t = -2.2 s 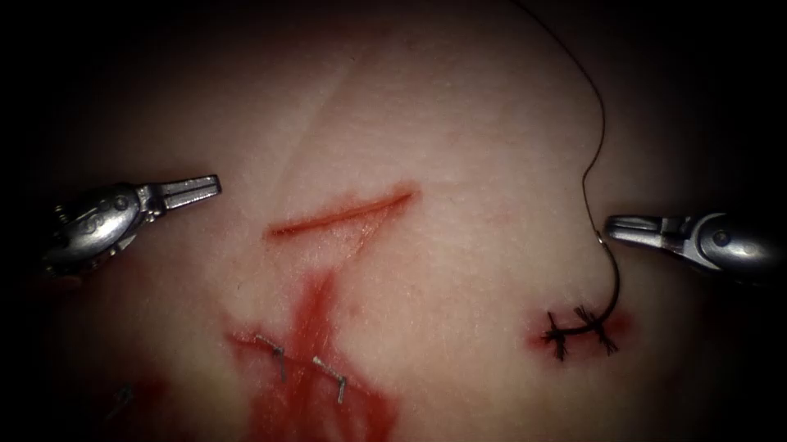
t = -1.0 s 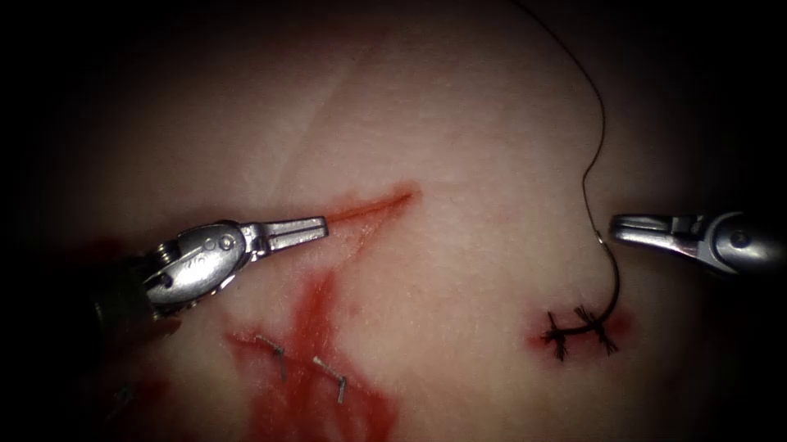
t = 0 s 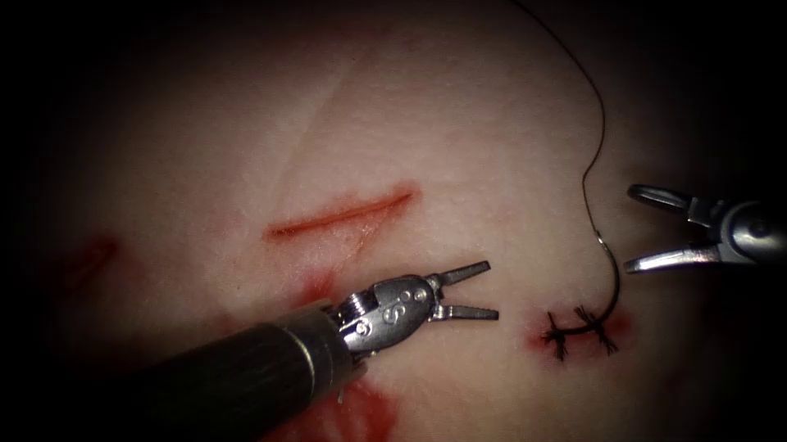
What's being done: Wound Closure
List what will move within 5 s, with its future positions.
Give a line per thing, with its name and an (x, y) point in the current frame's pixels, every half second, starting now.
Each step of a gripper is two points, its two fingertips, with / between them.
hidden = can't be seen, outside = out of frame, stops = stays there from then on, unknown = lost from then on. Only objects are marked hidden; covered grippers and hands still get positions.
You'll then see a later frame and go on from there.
curved suture needle: (601, 296) (601, 296) (601, 296) (598, 289) (572, 262) (515, 214) (475, 177) (462, 166) (462, 163) (465, 158) (465, 156)
black suture thread: (588, 108) (588, 108) (588, 108) (581, 107) (544, 97) (470, 71) (419, 49) (400, 44) (396, 43) (420, 42) (455, 40)
left gripper: (488, 264)/(498, 316) (524, 281)/(534, 328) (559, 298)/(571, 341) (574, 311)/(583, 337) (553, 304)/(556, 315) (491, 260)/(497, 279) (451, 221)/(459, 244) (438, 208)/(447, 231) (437, 204)/(447, 227) (417, 185)/(453, 246) (388, 161)/(454, 271)
right gripper: (630, 190)/(626, 268) (630, 190)/(626, 268) (630, 190)/(626, 268) (629, 191)/(625, 268) (625, 190)/(619, 265) (591, 152)/(575, 223) (507, 97)/(482, 162) (467, 91)/(439, 153) (455, 103)/(434, 145) (455, 98)/(440, 124) (459, 86)/(448, 109)

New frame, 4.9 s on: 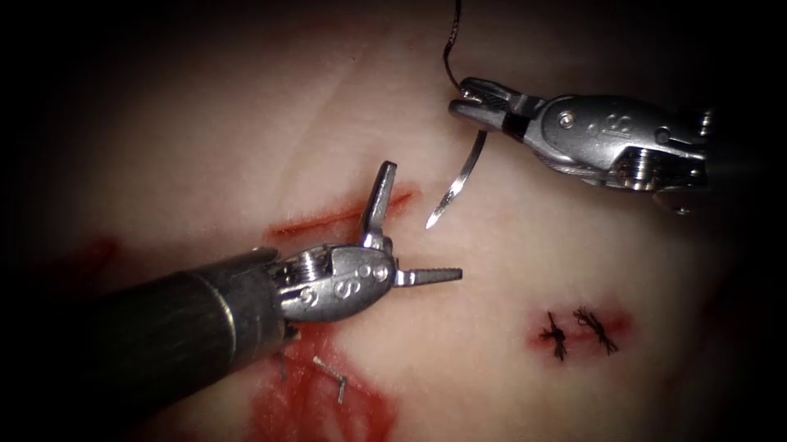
curved suture needle: (467, 153) (457, 166) (438, 182) (419, 198) (413, 190) (399, 183) (390, 185) (391, 188) (394, 183) (403, 178) (376, 188)
black suture thread: (453, 41) (466, 39) (446, 50) (427, 61) (406, 66) (367, 77) (345, 83) (339, 87) (341, 88) (366, 88) (336, 68)
left gripper: (390, 162)/(461, 274) (381, 156)/(428, 262) (397, 167)/(429, 248) (412, 178)/(430, 235) (430, 203)/(432, 212) (420, 196)/(422, 204) (414, 193)/(416, 202) (416, 196)/(418, 205) (404, 189)/(414, 207) (336, 174)/(384, 250) (270, 205)/(312, 288)
right gripper: (462, 85)/(450, 107) (446, 93)/(439, 119) (423, 106)/(418, 134) (400, 119)/(397, 149) (401, 117)/(397, 163) (389, 106)/(383, 179) (379, 91)/(371, 170) (373, 95)/(367, 160) (372, 116)/(367, 144) (384, 113)/(381, 142) (348, 126)/(347, 151)

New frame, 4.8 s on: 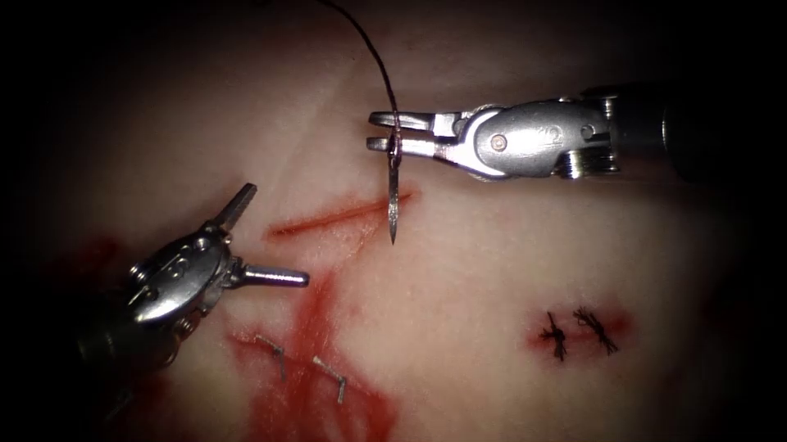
curved suture needle: (393, 185) (349, 192) (306, 184) (300, 178) (302, 188) (302, 202) (301, 209) (301, 215) (303, 223) (310, 228) (310, 233)
black suture thread: (379, 64) (273, 74) (221, 108) (211, 110) (214, 120) (217, 129) (219, 134) (221, 139) (221, 146) (232, 153) (234, 157)
left gripper: (253, 185)/(307, 280) (294, 233)/(318, 300) (300, 262)/(303, 271) (308, 256)/(310, 265) (310, 255)/(312, 263) (306, 255)/(309, 264) (304, 255)/(307, 265) (302, 255)/(305, 265) stops
right gripper: (370, 118)/(366, 144) (315, 138)/(317, 161) (275, 145)/(278, 165) (272, 139)/(274, 158) (273, 144)/(276, 162) (273, 154)/(276, 171) (272, 161)/(275, 178) (273, 169)/(276, 185) (277, 179)/(279, 195) (289, 189)/(291, 204) (290, 197)/(293, 213)

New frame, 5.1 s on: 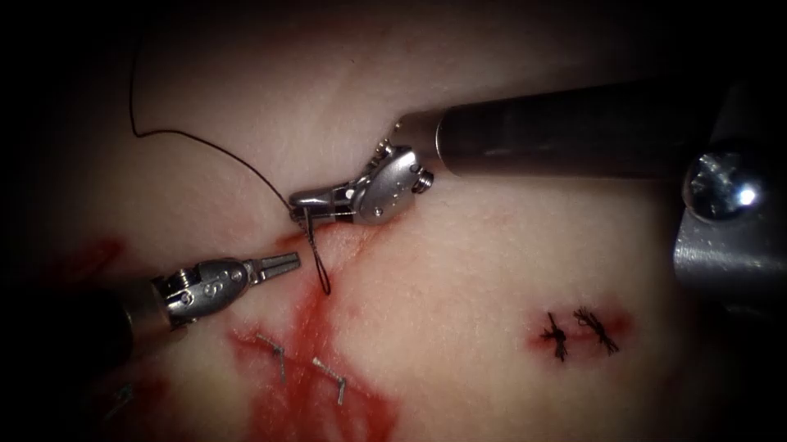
curved suture needle: (310, 235) (321, 228) (308, 237) (297, 237) (299, 236) (302, 235) (307, 245) (312, 258) (315, 261) (324, 255) (322, 251)
black suture thread: (234, 157) (250, 150) (243, 154) (219, 147) (218, 143) (217, 139) (267, 155) (331, 176) (359, 184) stops
right gripper: (290, 199)/(293, 215) (300, 196)/(301, 215) (290, 204)/(291, 221) (278, 202)/(280, 220) (281, 203)/(282, 220) (284, 204)/(285, 221) (289, 215)/(291, 229) (294, 230)/(298, 238) (299, 233)/(303, 240) (309, 221)/(314, 230) (314, 210)/(322, 229)

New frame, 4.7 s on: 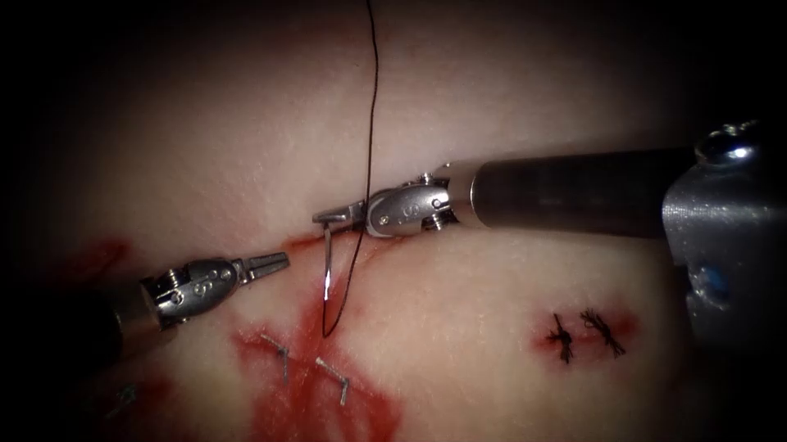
curved suture needle: (327, 253) (319, 250) (311, 247) (306, 246) (304, 247) (304, 248) (302, 248) (299, 242) (301, 229) (296, 214) (290, 199)
black suture thread: (366, 184) (356, 187) (347, 189) (340, 190) (339, 190) (338, 190) (344, 180) (356, 161) (367, 147) (365, 134) (359, 120)
left gripper: (285, 255)/(288, 265) (291, 256)/(293, 266) (297, 256)/(299, 266) (300, 257)/(302, 267) (298, 259)/(301, 268) (297, 261)/(299, 269) (296, 262)/(298, 270) (302, 258)/(305, 267) (317, 251)/(319, 259) (322, 252)/(325, 261) (326, 255)/(328, 265)
right gripper: (314, 216)/(318, 226) (314, 207)/(324, 232) (314, 197)/(329, 237) (308, 196)/(327, 243) (295, 207)/(314, 249) (286, 215)/(306, 252) (282, 217)/(295, 245) (277, 213)/(281, 230) (279, 200)/(281, 217) (276, 191)/(278, 208) (272, 183)/(274, 200)

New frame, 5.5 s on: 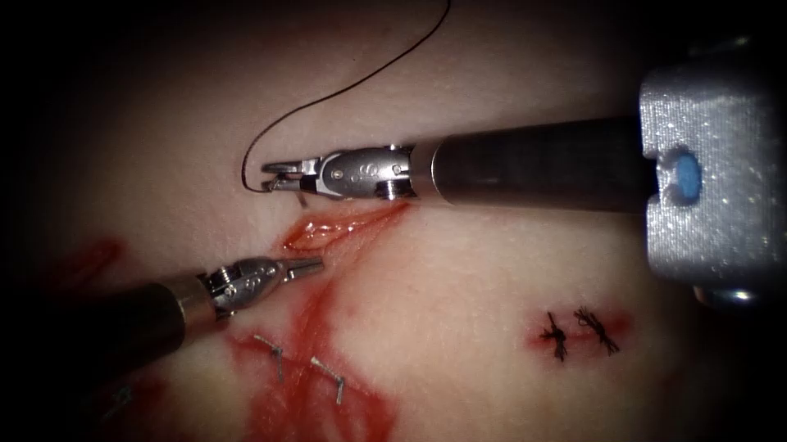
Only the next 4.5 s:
curved suture needle: (291, 194) (285, 196) (286, 193) (295, 182) (299, 185) (299, 194) (300, 203) stops
black suture thread: (334, 95) (334, 112) (333, 110) (329, 72) (337, 53) (339, 56) (341, 58) (337, 63) (333, 67) (338, 62)
right gripper: (262, 167)/(263, 185) (261, 171)/(263, 188) (261, 166)/(262, 183) (266, 145)/(265, 161) (272, 142)/(267, 156) (276, 157)/(270, 172) (279, 173)/(272, 187) (279, 176)/(271, 202) (273, 167)/(269, 205) (269, 160)/(265, 185)

